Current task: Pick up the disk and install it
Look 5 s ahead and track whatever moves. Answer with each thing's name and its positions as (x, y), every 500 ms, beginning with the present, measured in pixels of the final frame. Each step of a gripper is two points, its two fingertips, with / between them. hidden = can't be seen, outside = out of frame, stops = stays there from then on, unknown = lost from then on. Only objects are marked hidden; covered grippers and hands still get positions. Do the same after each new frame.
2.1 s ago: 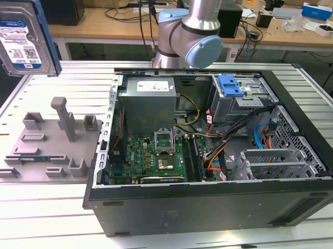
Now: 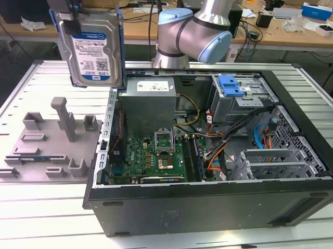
hard drive in blue caddy: (92, 49) (105, 53) (118, 56) (129, 59) (141, 62) (155, 65) (175, 70) (195, 75) (204, 77) stops
gripper: (80, 27)/(76, 34) (92, 30)/(88, 37) (105, 34)/(102, 41) (117, 37)/(115, 44) (128, 40)/(126, 47) (142, 43)/(141, 51) (161, 47)/(161, 56) (186, 53)/(188, 62) (189, 53)/(191, 62) stops

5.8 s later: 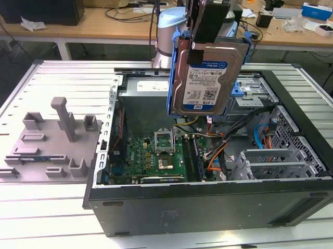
hard drive in blue caddy: (206, 76) (207, 76) (207, 75) (209, 80) (214, 86) (223, 93) (237, 99) (252, 105) (266, 109) (279, 112) (293, 115)
gripper: (191, 53)/(194, 62) (192, 53)/(194, 62) (192, 53)/(194, 62) (193, 57)/(195, 67) (199, 64)/(202, 75) (208, 70)/(212, 81) (219, 75)/(223, 88) (236, 81)/(242, 94) (254, 86)/(261, 99) (272, 89)/(280, 103) (287, 91)/(296, 104)

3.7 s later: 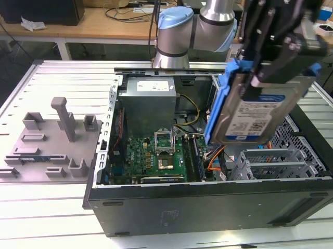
hard drive in blue caddy: (258, 107) (271, 110) (285, 113) (297, 116) (303, 117) (302, 116) (301, 117) (300, 118) (299, 120) (298, 122) (297, 124)
gripper: (243, 83)/(249, 96) (261, 87)/(269, 101) (278, 90)/(286, 103) (293, 91)/(302, 105) (294, 93)/(303, 107) (293, 92)/(302, 106) (292, 93)/(301, 106) (290, 95)/(299, 108) (289, 98)/(298, 111) (289, 99)/(298, 112) (288, 101)/(297, 115)

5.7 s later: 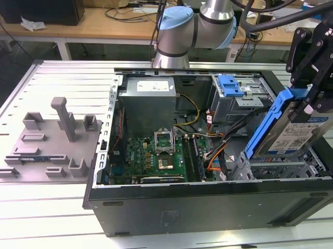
hard drive in blue caddy: (296, 127) (295, 128) (295, 128) (298, 123) (298, 123) (299, 123) (298, 124) (297, 126) (295, 128) (292, 133) (289, 137)
gripper: (287, 105)/(295, 118) (285, 107)/(294, 120) (285, 109)/(293, 122) (289, 101)/(298, 114) (290, 100)/(298, 113) (290, 101)/(298, 114) (289, 102)/(297, 115) (287, 103)/(296, 116) (285, 108)/(293, 121) (283, 112)/(291, 125) (280, 117)/(287, 130)

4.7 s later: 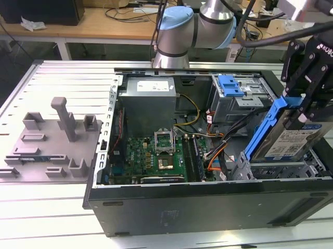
hard drive in blue caddy: (291, 134) (288, 138) (283, 145) (276, 154) (268, 163) (263, 170) stops
gripper: (282, 114)/(290, 127) (278, 119)/(286, 132) (274, 126)/(281, 139) (270, 132)/(277, 144) (268, 127)/(280, 149) (268, 127)/(280, 149) (268, 127)/(280, 149) (268, 127)/(280, 149) (266, 124)/(277, 145) (260, 116)/(272, 134) (256, 109)/(267, 125)

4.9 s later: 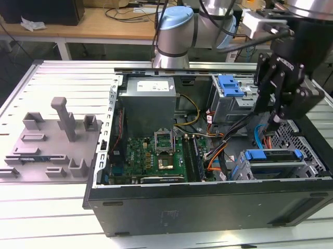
gripper: (257, 111)/(268, 126) (255, 107)/(262, 116) (255, 106)/(262, 113) (257, 106)/(264, 111) (255, 106)/(261, 111) (268, 107)/(275, 111) (277, 109)/(284, 113) (276, 111)/(283, 115) (274, 111)/(281, 115) (274, 113)/(281, 116) (275, 114)/(281, 118)

